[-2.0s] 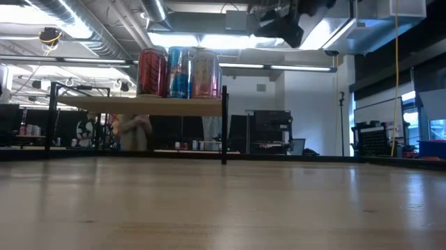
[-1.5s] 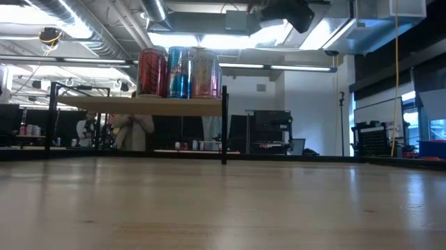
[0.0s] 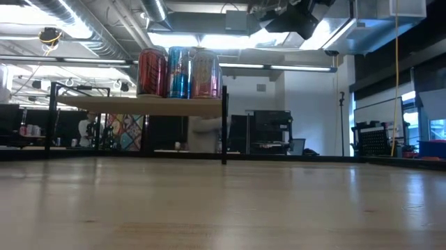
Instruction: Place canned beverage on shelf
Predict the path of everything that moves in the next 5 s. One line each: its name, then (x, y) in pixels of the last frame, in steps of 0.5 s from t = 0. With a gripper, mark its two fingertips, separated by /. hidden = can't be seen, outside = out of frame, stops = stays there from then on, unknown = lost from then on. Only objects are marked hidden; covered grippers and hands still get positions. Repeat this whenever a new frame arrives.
red Fanta can: hidden hidden hidden hidden hidden hidden (88, 1) (121, 6) (118, 37) (119, 63) (127, 76)
robot's left gripper: outside outside outside outside outside outside outside (118, 1)/outside (116, 30)/(118, 18) (122, 58)/(127, 52) (129, 72)/(132, 65)
robot's right gripper: outside/(268, 31) outside/(270, 33) outside/(273, 37) outside/(273, 37) outside/(273, 37) outside/(273, 37) (276, 4)/(269, 39) (256, 20)/(259, 47) (263, 40)/(267, 59) (277, 51)/(276, 68) (282, 57)/(278, 75)

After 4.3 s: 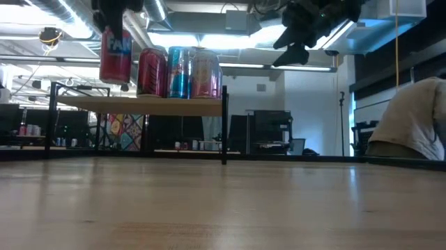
red Fanta can: (116, 56) (125, 75) (130, 78) stops
robot's left gripper: (118, 48)/(122, 41) (127, 68)/(131, 61) (134, 74)/(135, 67) (137, 75)/(138, 69) (135, 77)/(137, 68) (129, 71)/(130, 66) (129, 62)/(130, 57) (143, 23)/(144, 5) outside outside outside
robot's right gripper: (274, 47)/(274, 65) (281, 57)/(278, 75) (281, 57)/(278, 75) (279, 55)/(276, 73) (278, 54)/(275, 72) (277, 54)/(274, 71) (277, 54)/(274, 72) (270, 41)/(272, 63) (305, 6)/(309, 42) outside outside

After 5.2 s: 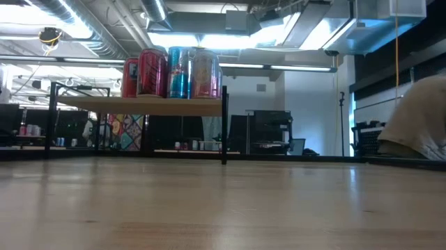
red Fanta can: hidden hidden hidden hidden hidden (401, 77) (304, 99) (225, 119) (223, 125) stops
robot's left gripper: outside outside outside outside outside outside (89, 1)/outside (94, 6)/outside (96, 7)/outside (131, 1)/outside (211, 39)/outside
robot's right gripper: outside outside outside outside outside (383, 29)/(346, 53) (238, 64)/(231, 72) (231, 96)/(224, 102) (212, 88)/(208, 98) (257, 1)/(250, 27) (374, 6)/(353, 36)

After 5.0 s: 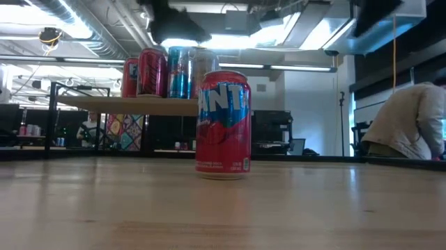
red Fanta can: (223, 125) (223, 125) (223, 123) (223, 98) (169, 31) (147, 40) (118, 41) (116, 60) (119, 69) (121, 70) (123, 71)
robot's left gripper: (211, 39)/outside (225, 88)/(247, 57) (226, 106)/(251, 85) (227, 81)/(244, 58) (178, 25)/outside (152, 32)/(161, 16) (124, 27)/(135, 17) (125, 51)/(138, 46) (124, 59)/(137, 54) (126, 60)/(140, 54) (126, 62)/(142, 55)
robot's right gripper: (374, 6)/(353, 36) (436, 15)/(400, 47) (439, 16)/(400, 48) (434, 18)/(395, 47) (385, 30)/(362, 49) (326, 59)/(329, 70) (310, 65)/(309, 74) (304, 67)/(304, 76) (304, 66)/(304, 76) (299, 63)/(301, 74) (298, 63)/(299, 73)

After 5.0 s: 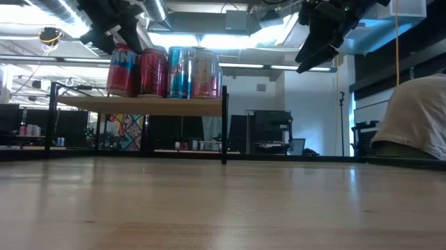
robot's left gripper: (126, 62)/(142, 55) (128, 64)/(143, 58) (127, 59)/(142, 49) (142, 24)/(151, 2) outside outside (151, 10)/(150, 8) (139, 10)/(138, 9) (125, 34)/(124, 33) (117, 43)/(116, 42) (116, 57)/(115, 56)
robot's right gripper: (297, 62)/(299, 73) (296, 62)/(298, 73) (296, 62)/(298, 73) (288, 36)/(292, 53) outside outside/(306, 1) (339, 13)/(338, 15) (343, 47)/(342, 49) (340, 64)/(339, 66) (339, 78)/(338, 79) (340, 86)/(340, 88)

